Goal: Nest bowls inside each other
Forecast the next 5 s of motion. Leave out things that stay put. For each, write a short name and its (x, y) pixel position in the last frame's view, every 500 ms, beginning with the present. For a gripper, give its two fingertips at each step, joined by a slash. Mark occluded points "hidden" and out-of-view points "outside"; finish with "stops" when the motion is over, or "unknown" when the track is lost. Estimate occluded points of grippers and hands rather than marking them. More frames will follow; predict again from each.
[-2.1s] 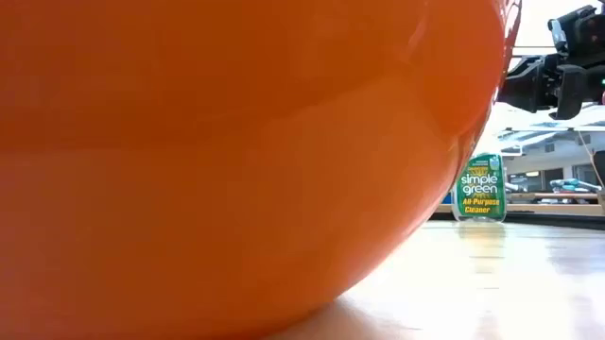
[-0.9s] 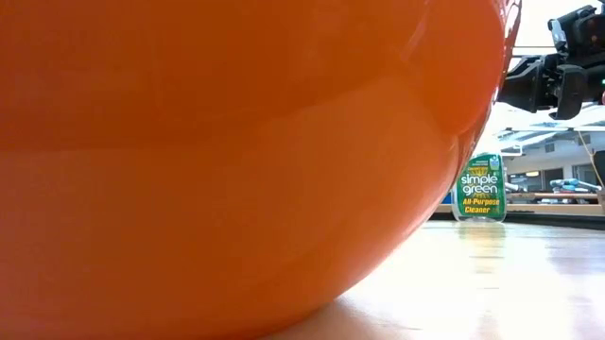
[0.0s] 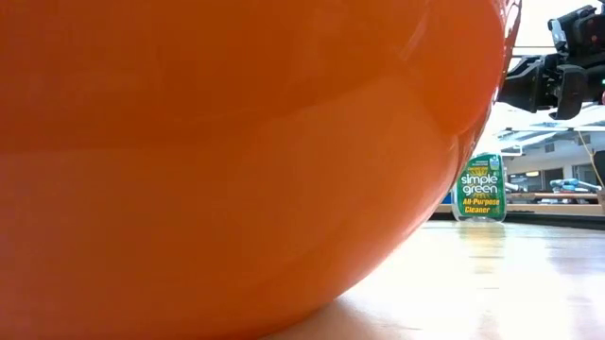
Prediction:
orange bowl: (213, 137) (213, 137) (213, 137) (213, 137) (213, 137) (213, 137) (213, 137) (213, 137) (213, 137) (218, 137) (253, 131)
robot's left gripper: (153, 125)/(152, 120) (160, 99)/(160, 90) (162, 81)/(162, 69) (141, 18)/(138, 4) (163, 2)/outside outside (236, 1)/outside outside (159, 17)/outside (158, 68)/(155, 44) (156, 69)/(154, 46)
robot's right gripper: (469, 93)/(467, 90) (469, 93)/(467, 90) (469, 93)/(467, 90) outside/(490, 6) outside outside outside outside (331, 50)/(335, 84) (331, 130)/(340, 165) (332, 153)/(337, 166)

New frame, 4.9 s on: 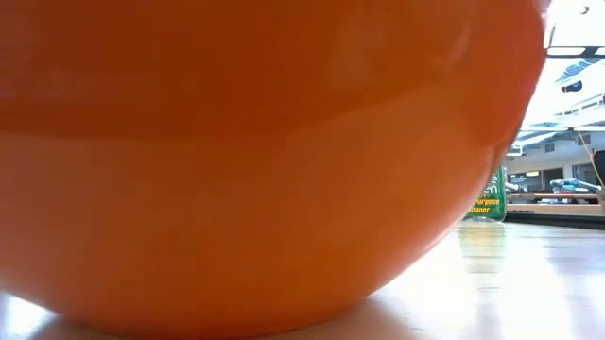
orange bowl: (238, 135) (312, 113) (333, 21) (592, 3) hidden hidden hidden hidden hidden hidden hidden
robot's left gripper: (157, 68)/(155, 44) (153, 71)/(150, 49) (153, 74)/(148, 44) (181, 24)/outside (173, 28)/outside (172, 28)/outside (172, 29)/outside (172, 29)/outside (172, 29)/outside (175, 24)/outside outside
robot's right gripper: (331, 150)/(337, 169) (335, 162)/(335, 163) (347, 55)/(347, 57) outside outside outside outside outside outside outside outside

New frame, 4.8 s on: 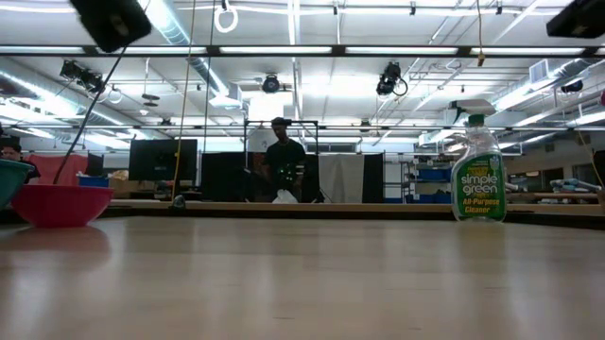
yellow-green bowl: hidden hidden hidden hidden hidden (200, 68) (334, 109) (351, 92) (358, 90) (361, 83) (445, 61)
robot's left gripper: outside outside outside outside outside (251, 113)/(251, 112) (279, 116)/(280, 115) (294, 103)/(295, 103) (298, 100)/(304, 95) (306, 92)/(324, 75) (295, 70)/(318, 43)
robot's right gripper: outside outside/(565, 21) (538, 3)/(520, 22) (540, 4)/(520, 22) (533, 5)/(521, 25) (458, 31)/(465, 47) (411, 46)/(426, 57) (388, 67)/(404, 75) (395, 77)/(400, 79) (398, 79)/(399, 79) (449, 70)/(449, 71)

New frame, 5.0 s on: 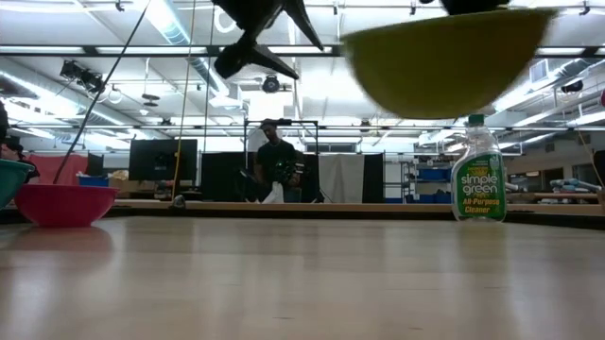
teal bowl: (6, 182) (6, 182) (6, 182) (6, 182) (6, 182) (6, 182) (6, 182) (6, 182) (6, 182) (102, 155) (223, 122)
robot's left gripper: (295, 70)/(318, 43) (297, 56)/(316, 27) (298, 42)/(313, 7) (298, 42)/(312, 7) (298, 41)/(312, 5) (193, 87)/(180, 58) (91, 84)/(28, 58) (63, 142)/(8, 126) (47, 191)/outside (24, 181)/(20, 181) (236, 131)/(237, 131)
robot's right gripper: (449, 70)/(449, 71) outside outside outside outside outside outside outside outside outside (426, 22)/(435, 37)

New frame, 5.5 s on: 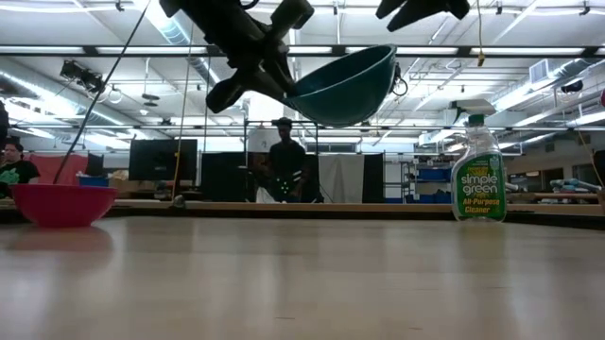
teal bowl: (344, 88) (351, 75) (359, 72) (390, 74) hidden hidden hidden hidden hidden hidden hidden
robot's left gripper: (298, 100)/(299, 98) (306, 89)/(308, 88) (314, 80)/(316, 78) (317, 72)/(332, 50) (312, 66)/(328, 28) (214, 121)/(220, 105) (136, 135)/(127, 132) (105, 149)/(85, 149) (101, 153)/(76, 154) (104, 154)/(80, 155) (107, 155)/(84, 157)
robot's right gripper: (378, 21)/(388, 32) (368, 46)/(378, 52) (377, 56)/(382, 58) (384, 65)/(385, 65) (481, 31)/(480, 33) outside outside outside outside outside outside

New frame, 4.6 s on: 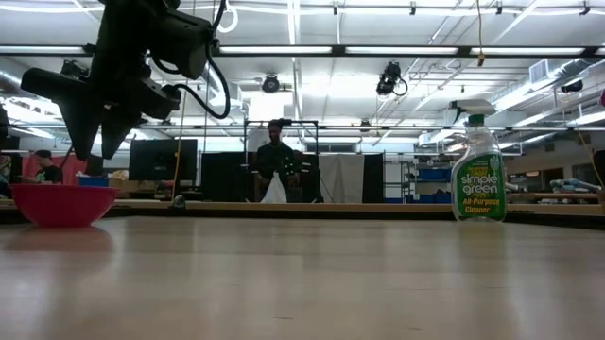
pink bowl: (64, 205) (64, 205) (64, 205) (64, 205) (64, 205) (64, 205) (64, 205) (69, 203) (146, 195) (310, 123) (351, 85)
robot's left gripper: (105, 154)/(82, 156) (108, 155)/(85, 157) (94, 153)/(68, 151) (131, 166)/(111, 165) (136, 170)/(116, 167) (135, 177)/(118, 172) (122, 193)/(104, 187) (113, 200)/(105, 198) (151, 191)/(151, 191) (306, 115)/(307, 114) (319, 87)/(320, 86)
robot's right gripper: outside outside outside outside outside outside outside outside outside (459, 78)/(474, 90) (391, 39)/(406, 49)

